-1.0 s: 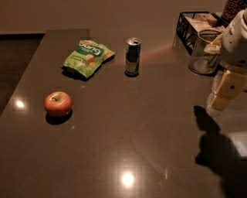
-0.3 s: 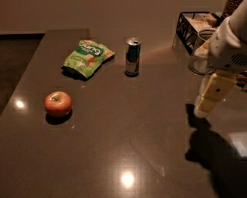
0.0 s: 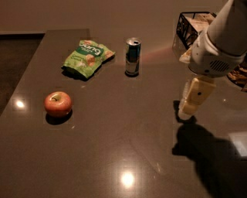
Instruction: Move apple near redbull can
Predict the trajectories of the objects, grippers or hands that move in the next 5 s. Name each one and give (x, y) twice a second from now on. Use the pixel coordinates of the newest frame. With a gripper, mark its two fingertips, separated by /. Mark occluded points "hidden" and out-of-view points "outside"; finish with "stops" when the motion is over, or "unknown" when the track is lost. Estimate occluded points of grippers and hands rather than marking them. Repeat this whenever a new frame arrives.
red apple: (58, 104) (58, 104) (58, 104) (58, 104) (58, 104) (58, 104) (58, 104) (66, 96) (84, 80) (114, 67) (135, 60)
robot gripper: (184, 117)/(181, 59) (152, 118)/(151, 67) (120, 119)/(121, 72) (95, 126)/(97, 78) (75, 131)/(78, 83) (61, 130)/(65, 87) (55, 120)/(58, 93) (62, 111)/(66, 85) (78, 96)/(82, 71) (106, 80)/(110, 59) (127, 72)/(131, 52)

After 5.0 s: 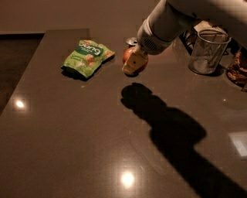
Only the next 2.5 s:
red apple: (135, 60) (141, 63) (146, 67) (146, 68) (148, 70) (149, 70)
robot gripper: (127, 72)/(131, 52) (132, 74)/(137, 55) (136, 76)/(141, 58) (137, 78)/(142, 60) (139, 80)/(144, 61) (140, 81)/(145, 62)

